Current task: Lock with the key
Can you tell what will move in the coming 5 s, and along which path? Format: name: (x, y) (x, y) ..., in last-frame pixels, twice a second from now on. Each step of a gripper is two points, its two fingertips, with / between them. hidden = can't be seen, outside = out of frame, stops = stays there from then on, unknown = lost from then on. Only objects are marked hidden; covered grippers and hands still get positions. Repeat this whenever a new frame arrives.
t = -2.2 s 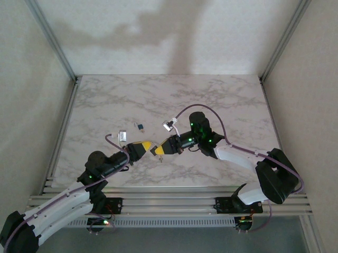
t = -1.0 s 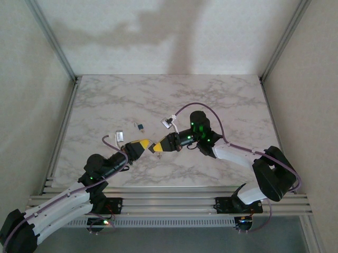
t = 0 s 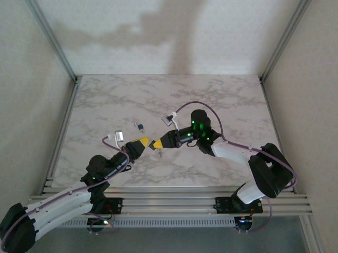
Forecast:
black padlock: (152, 144) (151, 143) (152, 143) (152, 145) (155, 152) (157, 152) (158, 150) (160, 144) (161, 139) (163, 134) (164, 131)
silver keys on ring: (160, 152) (158, 150) (159, 151) (159, 150) (161, 159) (163, 161) (164, 156) (166, 150) (166, 144) (170, 140) (170, 138)
robot's left gripper: (148, 140)/(148, 140) (149, 140)/(149, 140) (149, 140)/(149, 140) (148, 141)/(148, 141) (151, 148)/(151, 148) (153, 148)/(153, 148) (155, 145)/(155, 145) (156, 139)/(156, 139) (157, 134)/(157, 134) (160, 130)/(160, 130) (161, 128)/(161, 128)
robot's right gripper: (155, 144)/(155, 144) (154, 143)/(154, 143) (154, 144)/(154, 144) (154, 143)/(154, 143) (155, 134)/(158, 134) (162, 130)/(170, 127) (175, 125)/(187, 125) (177, 125)/(188, 126) (174, 127)/(183, 128) (173, 128)/(181, 129) (172, 129)/(179, 130)

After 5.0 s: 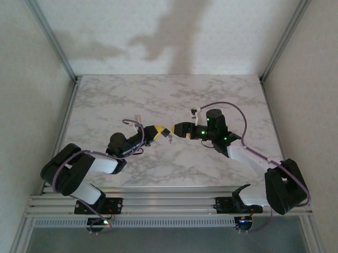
robot's right gripper: (172, 129)/(179, 130) (171, 130)/(176, 131) (170, 130)/(174, 131) (171, 132)/(173, 132) (170, 133)/(173, 134) stops

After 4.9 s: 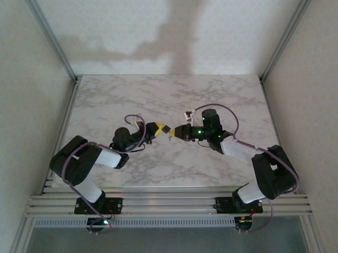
black padlock: (165, 128) (164, 128) (163, 129) (161, 130) (158, 129) (155, 128) (154, 128) (159, 130) (166, 133) (171, 134) (173, 136)
silver keys on ring: (170, 135) (170, 134) (169, 135) (168, 135) (168, 134) (168, 133) (171, 131) (179, 128) (189, 127) (193, 126) (193, 127)
robot's left gripper: (162, 125)/(162, 125) (162, 125)/(162, 125) (160, 126)/(160, 126) (157, 126)/(157, 126) (155, 126)/(155, 126) (149, 123)/(149, 123) (151, 125)/(151, 125) (155, 127)/(155, 127) (165, 130)/(165, 130) (169, 130)/(169, 130) (172, 132)/(172, 132)
robot's right gripper: (171, 134)/(171, 134) (171, 133)/(171, 133) (170, 133)/(170, 133) (169, 134)/(169, 134) (169, 133)/(169, 134) (169, 134)/(169, 134) (173, 130)/(173, 130) (181, 126)/(182, 127) (192, 124)/(192, 124) (195, 124)/(195, 124) (196, 124)/(196, 124)

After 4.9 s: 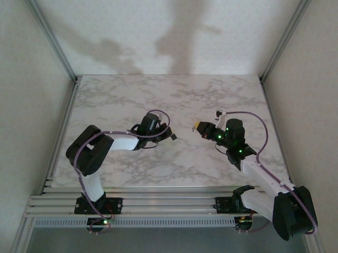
silver keys on ring: (193, 126) (192, 128) (190, 130) (187, 131) (183, 130) (183, 131) (183, 133) (183, 135) (184, 134) (184, 134) hidden
robot's left gripper: (171, 132)/(171, 132) (173, 131)/(173, 131) (172, 131)/(174, 130) (168, 130)/(173, 128) (153, 118)/(167, 113) (130, 120)/(145, 113) (121, 127)/(137, 119) (104, 125)/(122, 117) (93, 127)/(111, 117) (90, 127)/(108, 117) (90, 128)/(107, 117)
robot's right gripper: (196, 124)/(196, 124) (194, 127)/(194, 127) (192, 129)/(192, 129) (189, 131)/(189, 131) (185, 128)/(185, 128) (182, 129)/(182, 129) (178, 130)/(183, 132) (175, 130)/(185, 130) (151, 129)/(162, 126) (144, 132)/(154, 128) (139, 129)/(149, 126)

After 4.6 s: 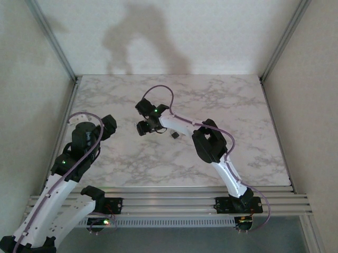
small blue padlock: (140, 126) hidden hidden hidden hidden (143, 132) (146, 132) (152, 133) (155, 134) stops
robot's left gripper: (90, 127)/(108, 117) (89, 128)/(107, 117) (88, 128)/(106, 117) (89, 128)/(107, 118) (89, 128)/(107, 118) (91, 128)/(108, 118) (101, 129)/(117, 120) (124, 133)/(135, 123) (135, 132)/(145, 122) (139, 132)/(148, 122) (147, 131)/(152, 125)
robot's right gripper: (143, 131)/(153, 128) (139, 129)/(149, 126) (139, 129)/(148, 125) (139, 128)/(146, 125) (140, 128)/(144, 126) (142, 134)/(145, 132) (148, 132)/(151, 131) (153, 133)/(155, 132) (157, 135)/(160, 134) stops

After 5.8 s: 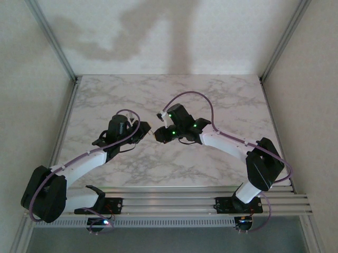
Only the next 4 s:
small blue padlock: (154, 135) (154, 136) (154, 137) (154, 137) (154, 137) (154, 143) stops
robot's left gripper: (150, 128)/(151, 126) (150, 127)/(150, 127) (150, 129)/(150, 129) (150, 129)/(150, 128) (150, 129)/(150, 129) (150, 130)/(150, 130) (148, 132)/(148, 132) (140, 136)/(141, 135) (139, 137)/(141, 135)
robot's right gripper: (156, 136)/(158, 135) (156, 137)/(158, 136) (155, 139)/(157, 138) (155, 139)/(157, 138) (155, 139)/(157, 138) (151, 140)/(158, 137) (155, 145)/(164, 142) (159, 146)/(169, 144) (159, 143)/(168, 145)

